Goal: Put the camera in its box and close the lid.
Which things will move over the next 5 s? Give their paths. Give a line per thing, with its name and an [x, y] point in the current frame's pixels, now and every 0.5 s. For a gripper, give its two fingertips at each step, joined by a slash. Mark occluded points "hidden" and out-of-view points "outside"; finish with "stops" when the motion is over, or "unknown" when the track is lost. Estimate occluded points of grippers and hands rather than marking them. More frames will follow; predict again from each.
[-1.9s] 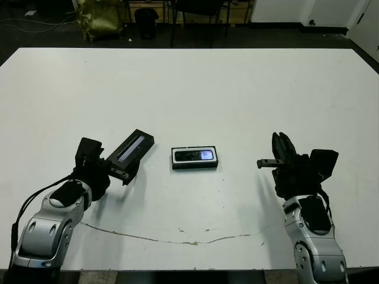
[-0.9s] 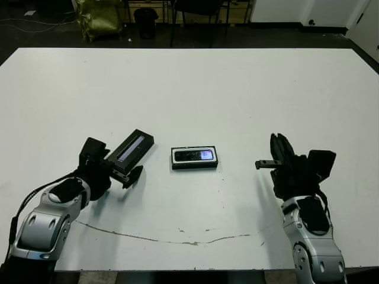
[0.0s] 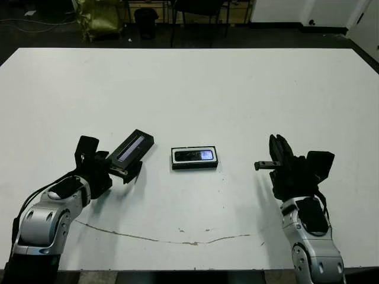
black box lid: [130, 150] [129, 147] [131, 147] [144, 87] [177, 111] [188, 124] [193, 134] [197, 143] [195, 144] [195, 147] [197, 150]
left gripper: [142, 162]/[109, 151] [136, 160]/[113, 150] [139, 160]/[115, 151] [147, 106]/[123, 86] [170, 127]/[158, 98] [180, 138]/[170, 111] [184, 147]/[176, 121] [187, 153]/[181, 129] [186, 154]/[180, 129] [186, 157]/[180, 132] [187, 160]/[182, 134]

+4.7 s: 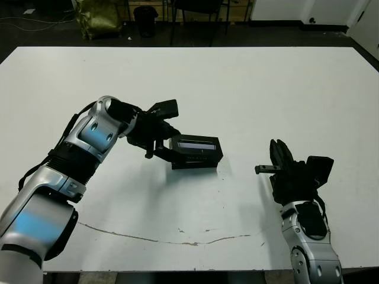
left gripper: [187, 159]/[181, 133] [188, 160]/[183, 135] [187, 161]/[183, 136] [186, 161]/[181, 137] [188, 158]/[182, 134] [186, 159]/[180, 134] [185, 159]/[179, 135] [185, 161]/[179, 136] [184, 162]/[179, 137] [184, 164]/[179, 138] [181, 167]/[178, 140]

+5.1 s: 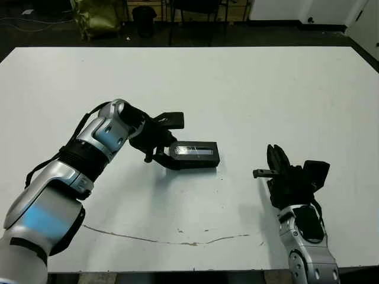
left gripper: [181, 167]/[177, 140] [180, 169]/[176, 142] [180, 171]/[178, 141] [180, 170]/[182, 134] [182, 157]/[180, 119] [184, 145]/[177, 105] [187, 140]/[180, 107] [192, 140]/[186, 120] [197, 140]/[192, 133] [200, 142]/[197, 140] [203, 145]/[200, 143]

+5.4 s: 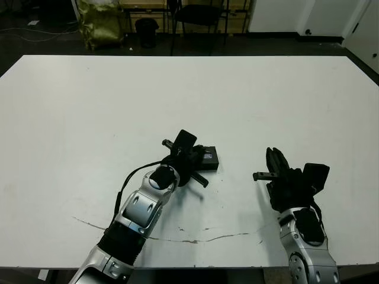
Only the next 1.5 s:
left gripper: [206, 148]/[203, 145] [166, 127]/[162, 124] [125, 105]/[121, 104] [101, 92]/[97, 92]
right gripper: [268, 148]/[274, 148] [273, 142]/[279, 143] [278, 137]/[284, 137] [281, 134]/[287, 134]

